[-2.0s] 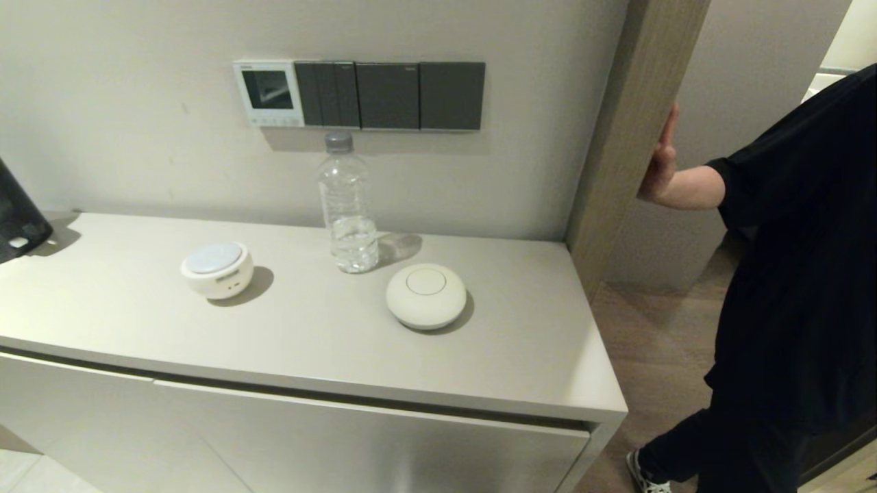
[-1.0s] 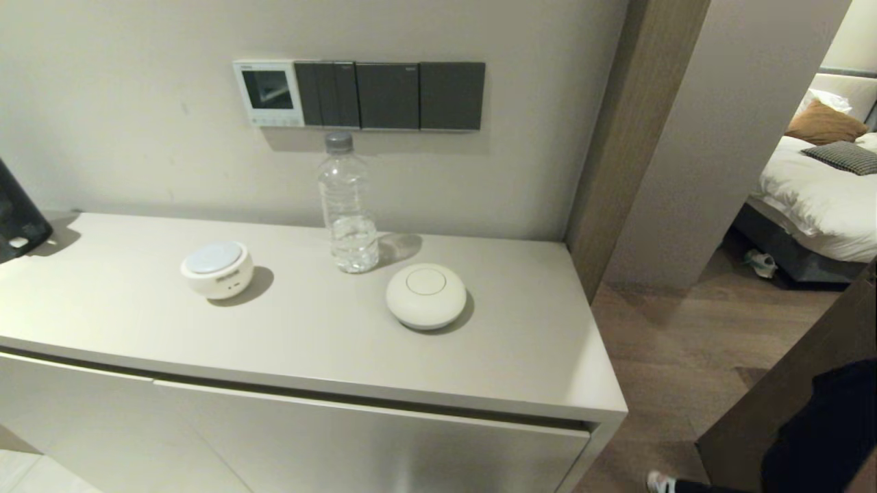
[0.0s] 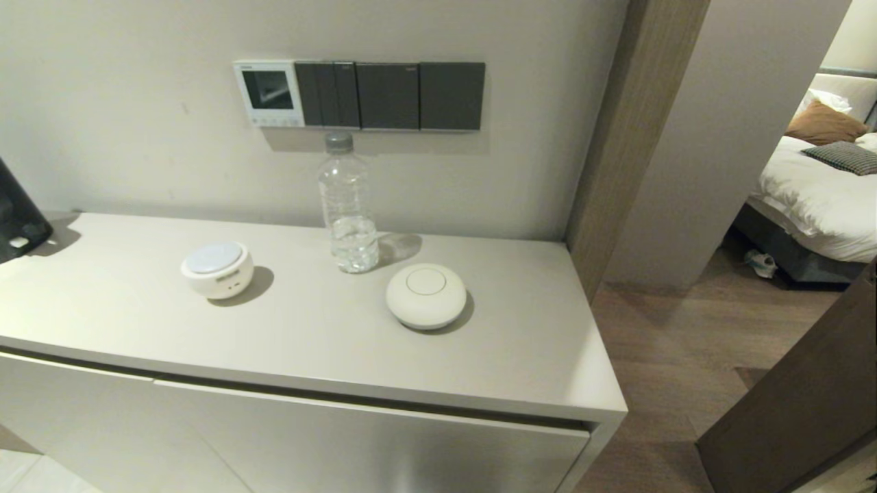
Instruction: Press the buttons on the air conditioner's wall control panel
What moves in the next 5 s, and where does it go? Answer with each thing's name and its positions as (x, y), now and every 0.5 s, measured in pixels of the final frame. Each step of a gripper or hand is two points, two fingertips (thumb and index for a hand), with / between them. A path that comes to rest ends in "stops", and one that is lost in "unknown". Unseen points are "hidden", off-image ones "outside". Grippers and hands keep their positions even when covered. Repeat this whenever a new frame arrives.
human hand on the left: outside outside outside outside outside outside (606, 275)/(607, 288) (682, 193)/(690, 204) outside (848, 193)/(852, 208) outside
robot's left gripper: outside outside (173, 13)/(175, 13) (255, 83)/(256, 83) (274, 104)/(275, 104) (287, 114)/(289, 114) (295, 122)/(296, 121) (297, 122)/(298, 122) (295, 124)/(296, 124) (288, 119)/(290, 119) (269, 96)/(270, 96)

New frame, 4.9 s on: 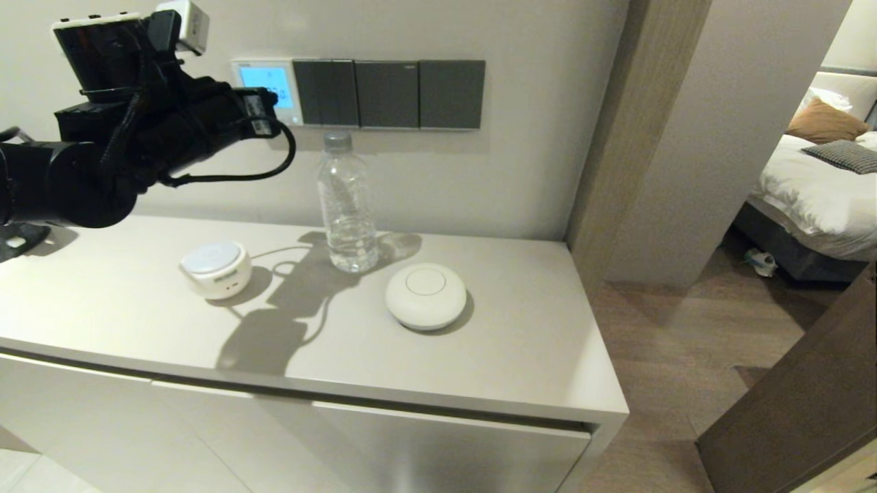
small round green object: hidden hidden hidden hidden (841, 178) (817, 203) (734, 281) hidden hidden hidden hidden
human hand on the left: outside outside outside outside outside (824, 196)/(802, 215) (685, 222)/(679, 237) (674, 267)/(673, 280) (685, 314)/(686, 327) (710, 366)/(715, 381) (668, 359)/(677, 380)
human hand on the right: outside outside outside outside (840, 170)/(841, 186) (811, 198)/(807, 212) (726, 268)/(726, 293) outside outside (811, 481)/(814, 490) (846, 442)/(839, 461)
robot's left gripper: (270, 97)/(271, 97) (261, 106)/(262, 106) (258, 114)/(259, 114) (260, 120)/(261, 120) (267, 123)/(268, 123) stops

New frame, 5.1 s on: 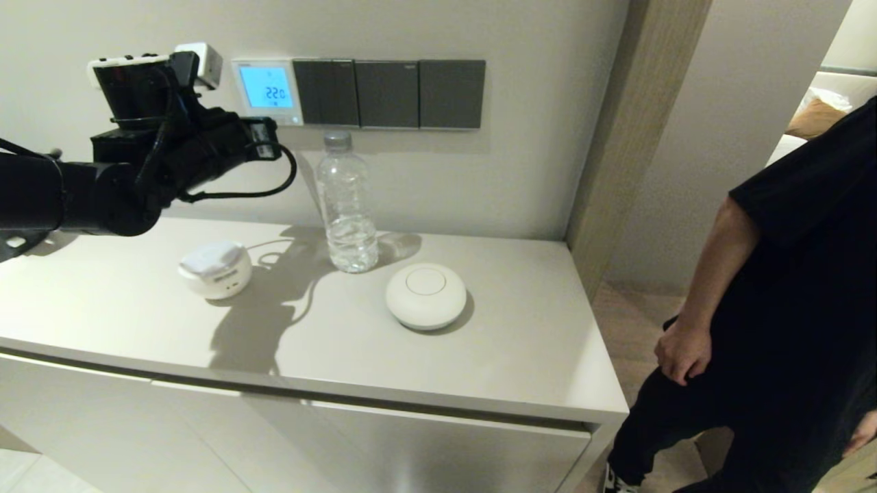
human hand on the left: (659, 356)/(669, 378) (718, 302)/(718, 320) (726, 317)/(720, 335) (731, 336)/(720, 355) (734, 353)/(719, 372) (730, 352)/(712, 371) (725, 349)/(708, 368) (717, 343)/(701, 363) (716, 340)/(699, 361) (715, 340)/(699, 360) (719, 355)/(702, 375)
robot's left gripper: (269, 122)/(270, 122) (265, 116)/(266, 116) (271, 124)/(272, 124) (271, 126)/(272, 126) (253, 100)/(254, 100) (192, 50)/(193, 50) (114, 65)/(116, 65) (50, 214)/(52, 214) (31, 334)/(33, 334) (43, 429)/(46, 429) outside

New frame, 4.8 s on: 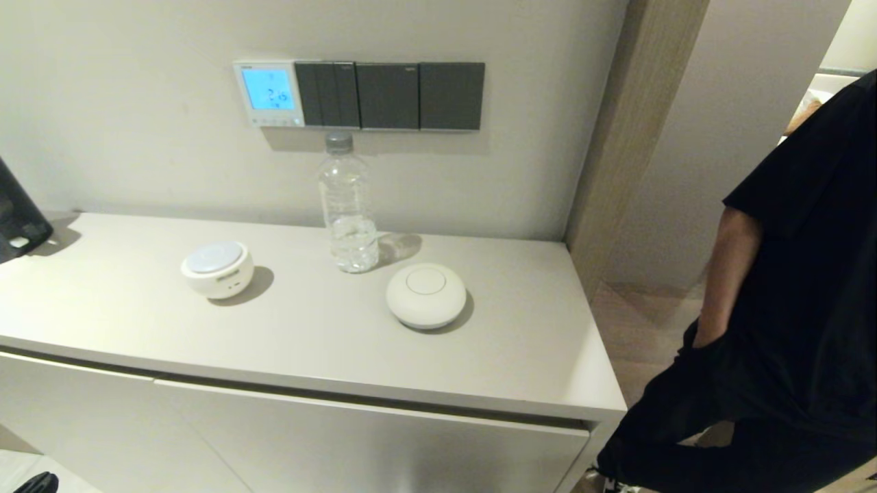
human hand on the left: (715, 340)/(699, 360) (726, 377)/(707, 396) outside outside outside outside outside outside outside outside outside
robot's left gripper: (48, 471)/(50, 471) outside outside outside stops

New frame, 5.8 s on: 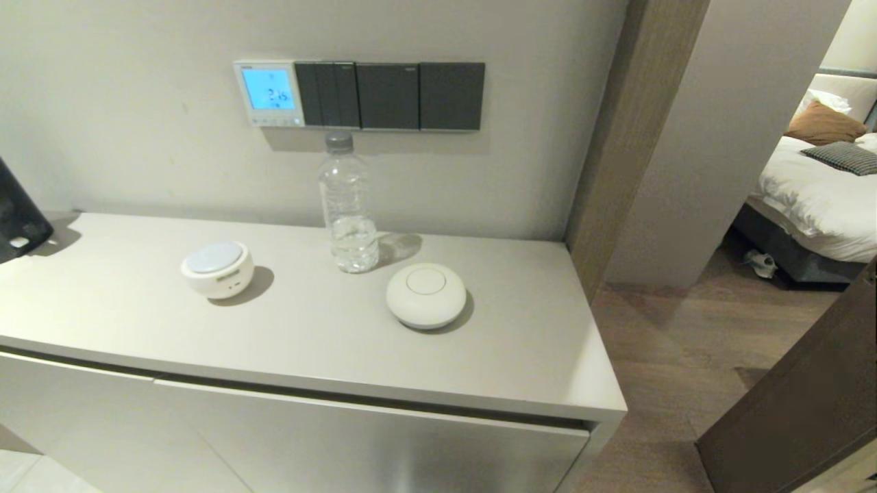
robot's left gripper: outside outside outside (177, 32)/(179, 32) (245, 79)/(247, 79) (266, 94)/(268, 93) (285, 112)/(286, 111) (290, 119)/(291, 118) (292, 122)/(293, 122) stops

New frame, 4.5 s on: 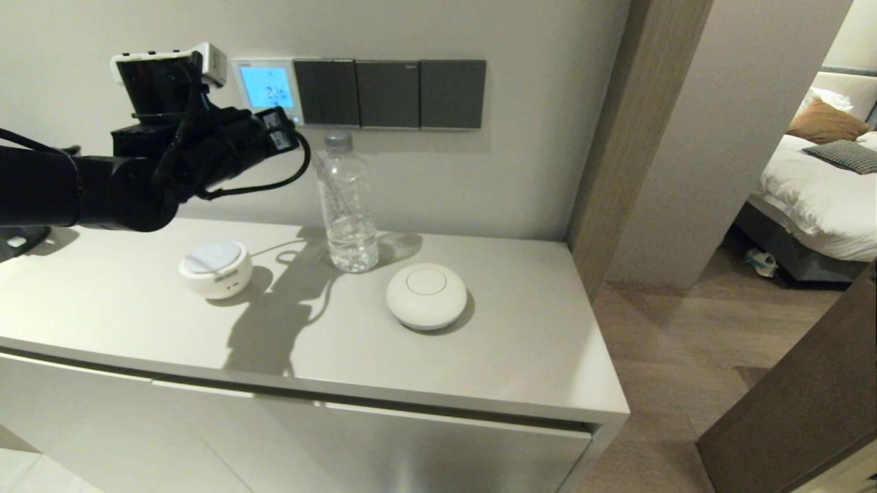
robot's left gripper: (289, 124)/(290, 123) (290, 127)/(291, 127) (289, 123)/(290, 123) (293, 125)/(294, 124) (295, 127)/(297, 127) (295, 127)/(296, 126) (269, 92)/(270, 91) (188, 16)/(190, 15) outside outside outside

